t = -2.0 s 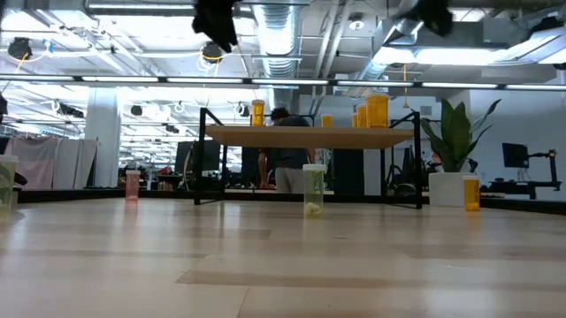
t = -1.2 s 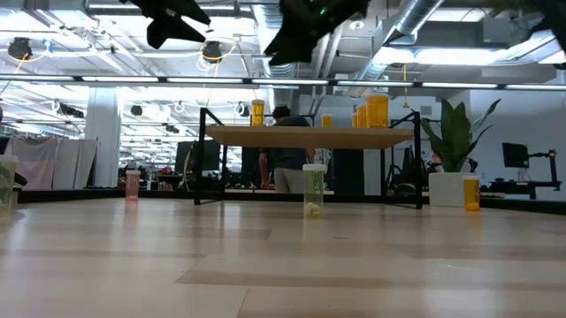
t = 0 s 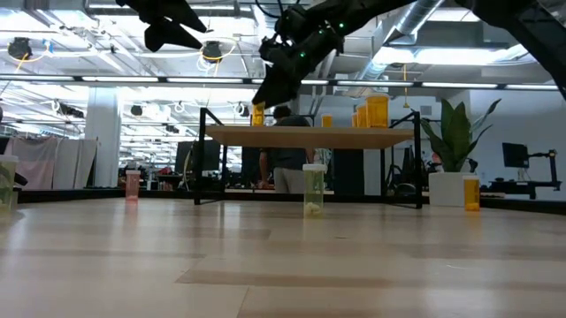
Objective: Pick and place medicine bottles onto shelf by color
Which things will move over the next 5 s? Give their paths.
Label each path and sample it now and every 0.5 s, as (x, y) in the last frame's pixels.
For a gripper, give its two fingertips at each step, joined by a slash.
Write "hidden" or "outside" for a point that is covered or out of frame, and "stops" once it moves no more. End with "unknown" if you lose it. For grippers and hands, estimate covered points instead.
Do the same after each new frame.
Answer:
small orange pill bottle: (257, 113) (257, 113) (258, 112) (285, 105) (321, 101) (328, 110) (329, 117) stops
robot's right gripper: (254, 101)/(258, 108) (256, 104)/(259, 108) (256, 104)/(259, 108) (282, 91)/(283, 96) (323, 83)/(324, 88) (323, 102)/(325, 105) (327, 106)/(329, 109) (324, 113)/(326, 116) (328, 115)/(330, 118) (326, 107)/(330, 111) (372, 55)/(371, 72)

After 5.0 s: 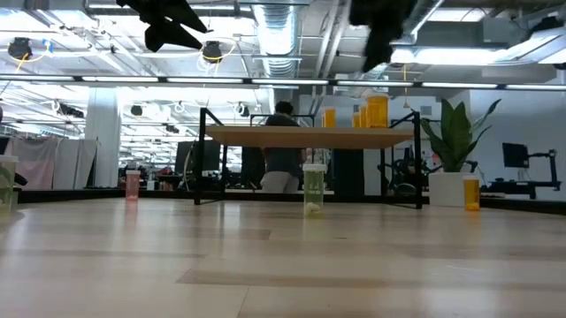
small orange pill bottle: (471, 193) (471, 193) (471, 193) (471, 193) (471, 193) (471, 193) (468, 186) (447, 130) (356, 59) (335, 90) (334, 112)
robot's right gripper: (364, 58)/(363, 73) (431, 84)/(441, 99) (461, 152)/(481, 150) (455, 168)/(476, 165) (466, 189)/(487, 186) (457, 186)/(476, 183) (462, 186)/(473, 184) (444, 116)/(452, 120) (351, 47)/(357, 54) (331, 94)/(336, 96) (331, 105)/(336, 106)

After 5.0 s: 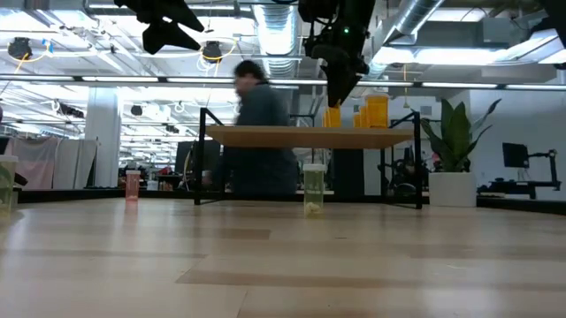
robot's left gripper: (199, 49)/(202, 33) (199, 49)/(202, 33) (199, 49)/(202, 33) (199, 49)/(202, 33) (199, 49)/(202, 33) (179, 64)/(181, 47) (74, 75)/(68, 54) (6, 132)/outside (26, 147)/outside (16, 171)/outside (15, 168)/outside
robot's right gripper: (332, 106)/(337, 107) (329, 107)/(335, 107) (330, 107)/(336, 107) (328, 107)/(336, 107) (330, 101)/(339, 102) (344, 45)/(350, 50) outside outside outside/(429, 3) stops

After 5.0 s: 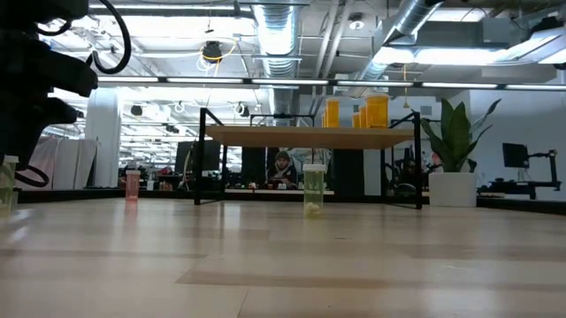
pale green pill bottle: (4, 185) (4, 185) (26, 149) (115, 105) (239, 73) (263, 100) (264, 109) stops
robot's left gripper: (15, 168)/outside (10, 168)/outside (10, 159)/outside (154, 39)/(153, 27) (259, 47)/(262, 40) (261, 101)/(264, 97) (261, 103)/(264, 98) (266, 98)/(272, 89) (239, 45)/(244, 33) (205, 42)/(209, 31) (194, 48)/(197, 38)
robot's right gripper: outside/(427, 5) outside/(427, 5) outside/(426, 4) outside/(412, 1) outside outside/(402, 6) (394, 0)/(394, 17) outside/(393, 15) outside/(328, 7) (273, 57)/(282, 69) (257, 95)/(268, 104)

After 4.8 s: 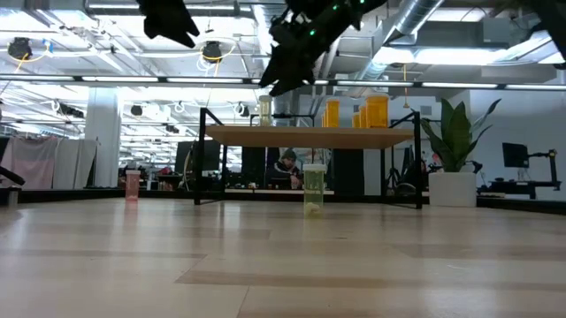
pale green pill bottle: (265, 111) (265, 111) (265, 111) (271, 103) (286, 106) (291, 117) (289, 121) stops
robot's right gripper: (260, 84)/(271, 94) (255, 93)/(265, 102) (258, 96)/(265, 101) (263, 85)/(268, 89) (285, 95)/(290, 97) (282, 99)/(287, 101) (282, 110)/(287, 113) (285, 113)/(290, 115) stops

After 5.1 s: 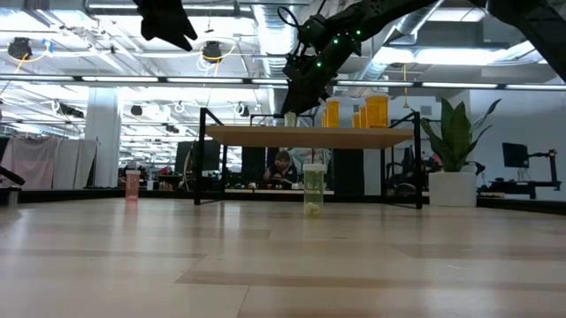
robot's left gripper: (191, 51)/(195, 41) (189, 52)/(193, 42) (178, 59)/(181, 49) (162, 54)/(160, 36) outside outside outside outside outside outside outside
robot's right gripper: (282, 111)/(291, 115) (281, 79)/(289, 84) (331, 18)/(327, 44) (383, 47)/(372, 76) (378, 51)/(364, 72) (363, 47)/(348, 64) (355, 34)/(345, 57) stops

